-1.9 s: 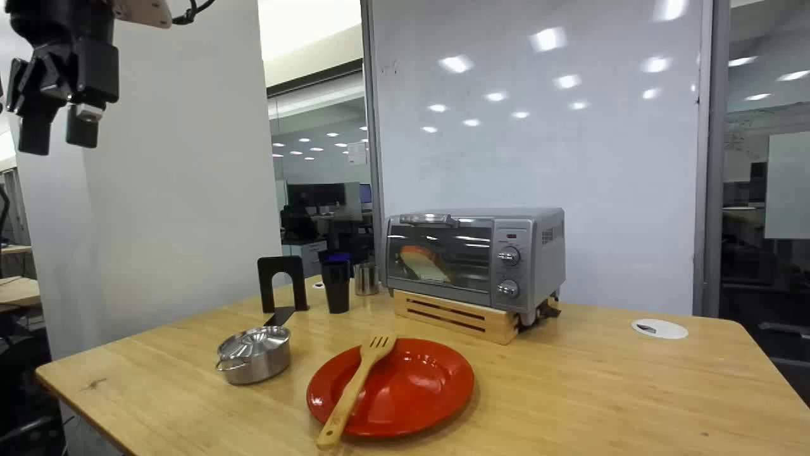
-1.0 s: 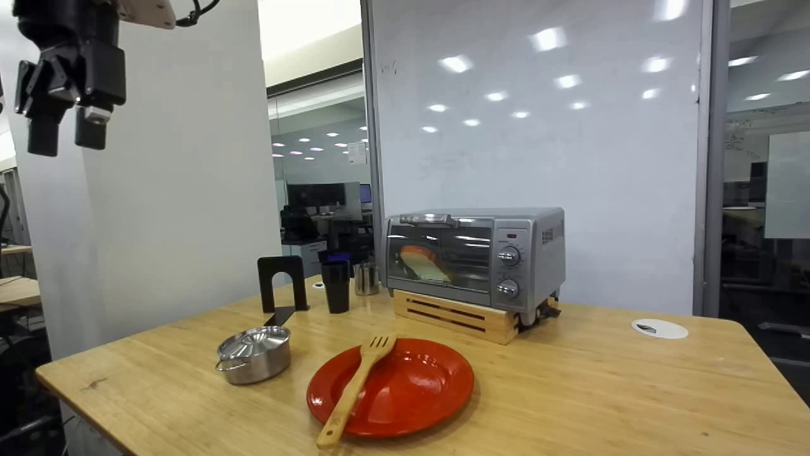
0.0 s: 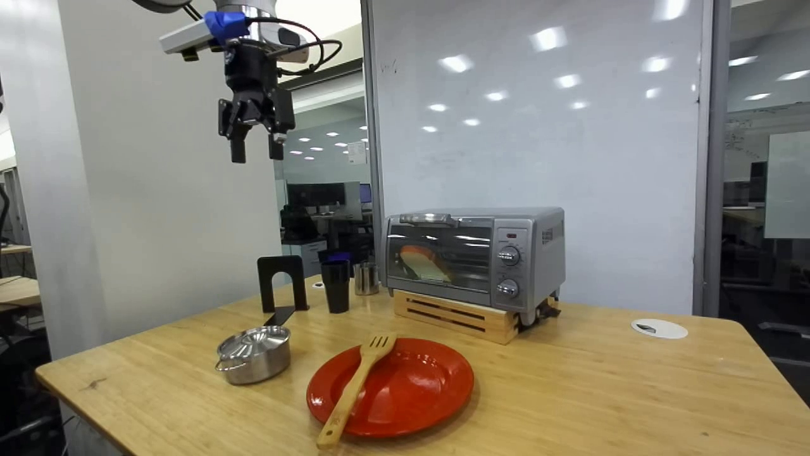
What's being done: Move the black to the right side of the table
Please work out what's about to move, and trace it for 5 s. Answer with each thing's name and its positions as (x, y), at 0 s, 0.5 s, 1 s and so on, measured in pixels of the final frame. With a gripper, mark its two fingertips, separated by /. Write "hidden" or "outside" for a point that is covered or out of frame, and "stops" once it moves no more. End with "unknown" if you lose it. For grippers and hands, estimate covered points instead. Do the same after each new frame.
gripper: (279, 160)/(243, 163) (323, 178)/(293, 183) (342, 197)/(313, 203) (342, 199)/(313, 204) (346, 211)/(317, 215) (351, 228)/(323, 231) (358, 243)/(331, 246) (361, 250)/(334, 252) (358, 258)/(332, 260) (361, 264)/(336, 265) (355, 267)/(343, 268)

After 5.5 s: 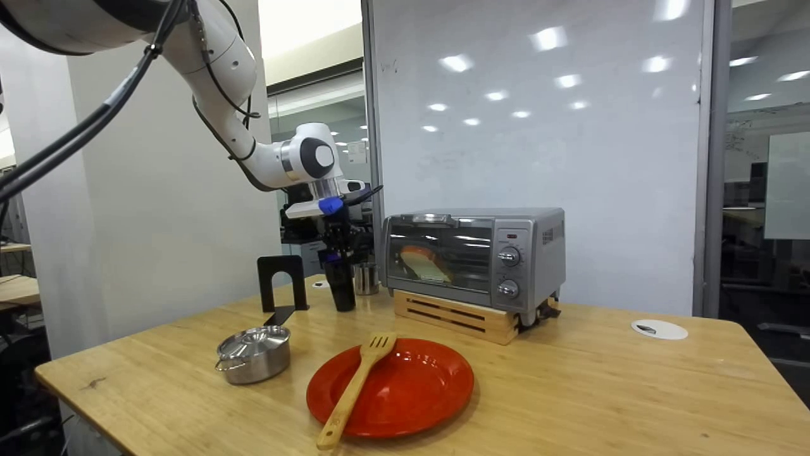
black cup: (340, 285) (322, 262) (308, 243) (312, 232) (334, 228) (360, 233) (364, 233) (392, 228) (459, 215) (511, 221) (556, 239)
gripper: (349, 263)/(347, 264) (334, 244)/(332, 244) (317, 219)/(315, 220) (324, 207)/(322, 207) (347, 203)/(345, 203) (374, 207)/(372, 207) (373, 208)/(372, 208) (402, 200)/(400, 200) (471, 183)/(469, 182) (524, 188)/(522, 187) (572, 206)/(570, 206)

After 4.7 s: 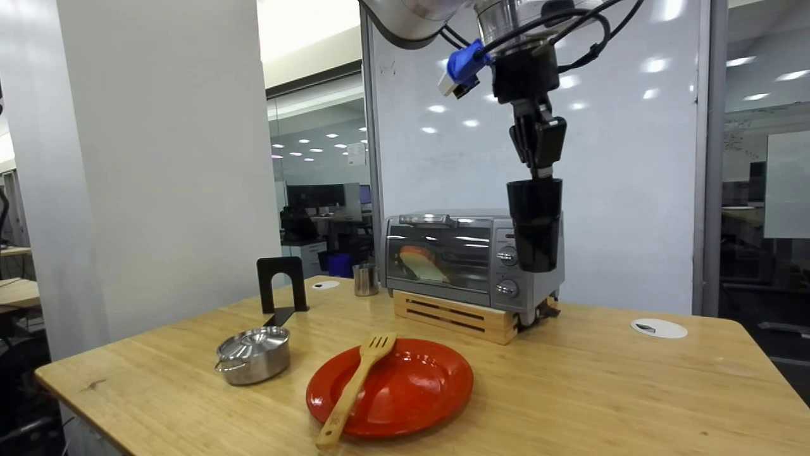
black cup: (535, 224) (573, 252) (579, 273) (572, 298) (565, 329) (557, 351) (566, 352) (553, 353) (541, 357) (544, 369) (544, 377)
gripper: (549, 193)/(547, 192) (586, 220)/(584, 220) (588, 244)/(587, 243) (581, 272)/(580, 270) (570, 304)/(569, 302) (565, 323)/(564, 322) (574, 322)/(572, 320) (560, 322)/(559, 321) (547, 330)/(546, 328) (554, 344)/(552, 342) (554, 353)/(553, 351)

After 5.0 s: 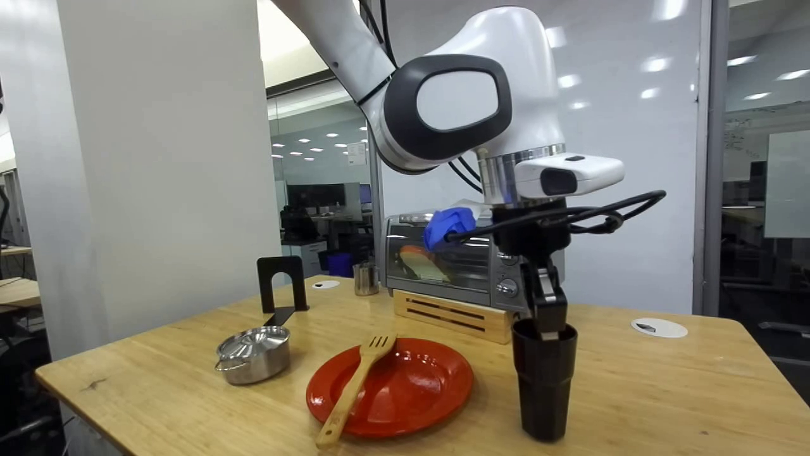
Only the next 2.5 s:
gripper: (554, 353)/(553, 351) (554, 356)/(553, 354) (557, 362)/(548, 345) (556, 327)/(534, 299) (516, 185)/(488, 183) (409, 93)/(380, 109)

